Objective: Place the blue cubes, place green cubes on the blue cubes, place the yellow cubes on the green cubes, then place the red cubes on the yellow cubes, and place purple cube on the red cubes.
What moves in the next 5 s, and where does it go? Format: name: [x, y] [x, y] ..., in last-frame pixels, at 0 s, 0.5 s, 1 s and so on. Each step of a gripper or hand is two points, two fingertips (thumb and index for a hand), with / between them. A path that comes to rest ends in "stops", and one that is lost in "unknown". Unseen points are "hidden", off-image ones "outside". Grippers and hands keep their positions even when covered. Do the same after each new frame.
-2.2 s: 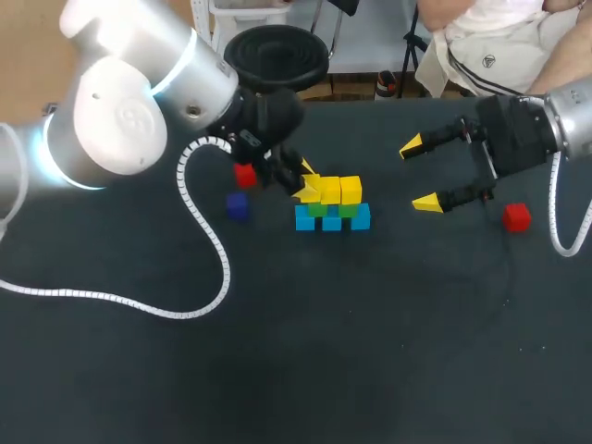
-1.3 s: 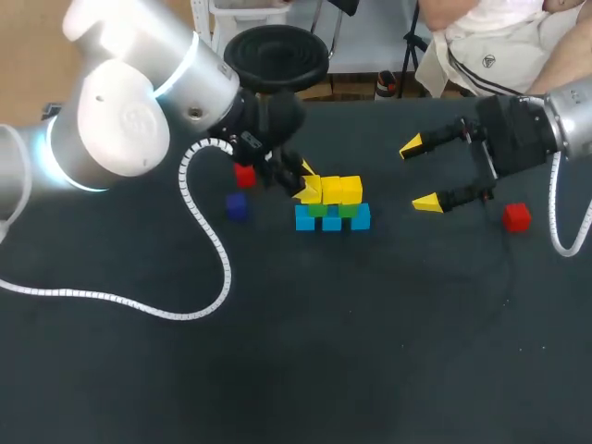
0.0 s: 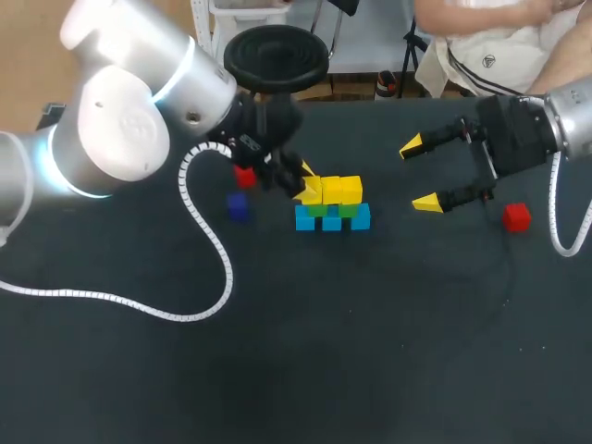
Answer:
hand on the left: [551, 3]/[554, 11] [547, 10]/[552, 18] [545, 11]/[551, 19] [545, 11]/[550, 19] [545, 15]/[554, 22] [541, 13]/[560, 19] [536, 3]/[561, 8] [540, 8]/[560, 11] [544, 13]/[558, 14] stops

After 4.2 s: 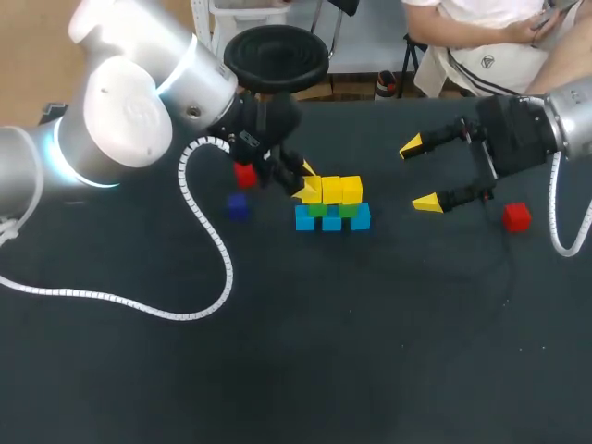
robot's left gripper: [311, 181]/[312, 194] [312, 181]/[312, 194] [311, 181]/[312, 193] [311, 181]/[312, 193] [311, 180]/[311, 193] [312, 180]/[312, 193] [313, 182]/[313, 195] [313, 181]/[313, 197] [309, 162]/[315, 198] [289, 126]/[302, 165] [269, 124]/[284, 163]

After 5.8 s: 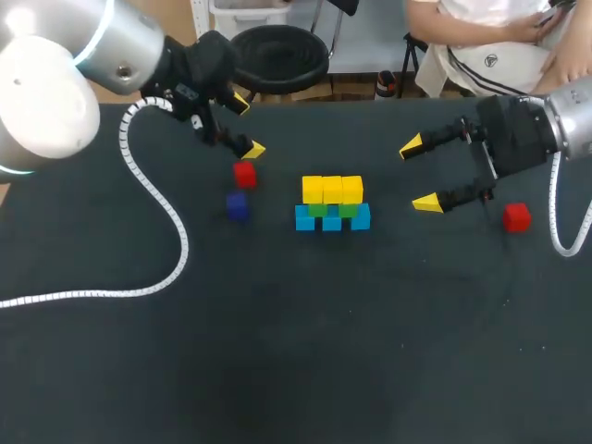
hand on the right: [543, 70]/[563, 83] [559, 66]/[571, 80] [572, 62]/[577, 77] [571, 62]/[578, 78] [569, 62]/[580, 78] [568, 63]/[580, 76] [566, 66]/[578, 80] [566, 68]/[578, 84] [568, 64]/[578, 80] [571, 57]/[571, 71] [572, 55]/[571, 67]
robot's left gripper: [244, 111]/[258, 150] [245, 110]/[257, 151] [229, 101]/[232, 141] stops
robot's right gripper: [414, 202]/[403, 156] [414, 202]/[403, 156] [414, 202]/[403, 156] [414, 202]/[403, 156] [481, 207]/[466, 161] [559, 252]/[546, 201] [558, 255]/[545, 204] [570, 246]/[550, 198] [544, 246]/[523, 203] [538, 242]/[515, 202] [531, 232]/[518, 207]

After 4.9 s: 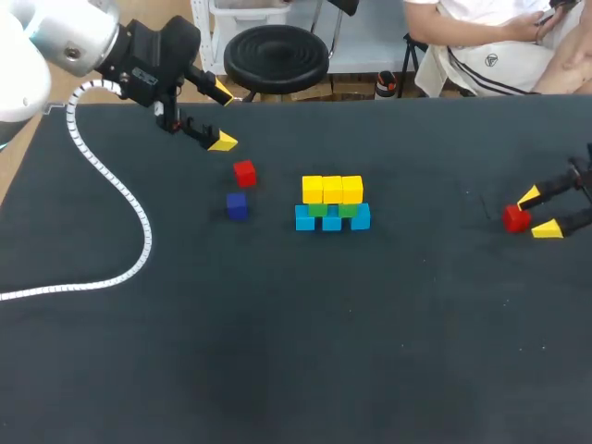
red cube: [517, 217] [517, 217] [517, 217] [517, 217] [517, 217] [517, 217] [517, 217] [505, 205] [493, 192] [484, 182] [483, 179]
hand on the right: [570, 55]/[565, 68] [577, 55]/[580, 73] stops
robot's right gripper: [532, 232]/[519, 208] [538, 236]/[518, 195] [530, 234]/[511, 197] [530, 232]/[510, 195] [525, 226]/[504, 189] [523, 224]/[506, 195] [525, 231]/[508, 202] [520, 222]/[512, 210] [514, 202]/[507, 190] [486, 182]/[480, 169] [488, 183]/[482, 171]

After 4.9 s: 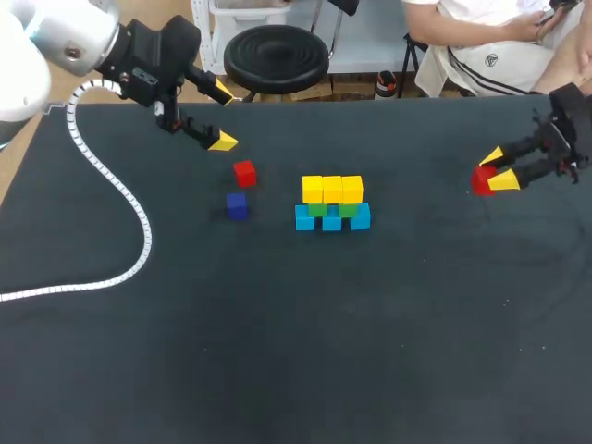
red cube: [485, 180] [477, 172] [424, 134] [400, 122] [393, 129] [371, 149] [353, 167] [353, 173] [352, 180] [350, 180] [348, 177]
robot's right gripper: [488, 183]/[482, 171] [479, 173]/[472, 160] [414, 131]/[408, 120] [404, 122]/[397, 111] [392, 133]/[386, 124] [391, 140]/[385, 130] [350, 172]/[347, 161] [349, 181]/[346, 170] [350, 186]/[348, 174] [350, 182]/[348, 171] [348, 176]/[345, 165]

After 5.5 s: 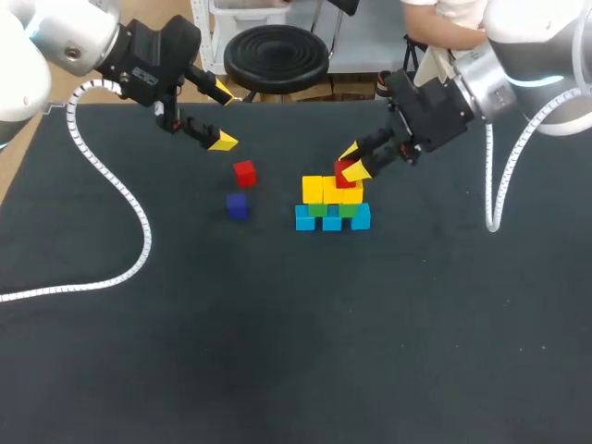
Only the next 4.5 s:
robot's right gripper: [346, 176]/[344, 165] [347, 178]/[345, 167] [346, 180]/[344, 169] [345, 177]/[344, 167] [345, 177]/[343, 166] [344, 176]/[342, 166] [344, 177]/[342, 166] [346, 179]/[342, 157] [365, 179]/[356, 144] [387, 172]/[376, 137]

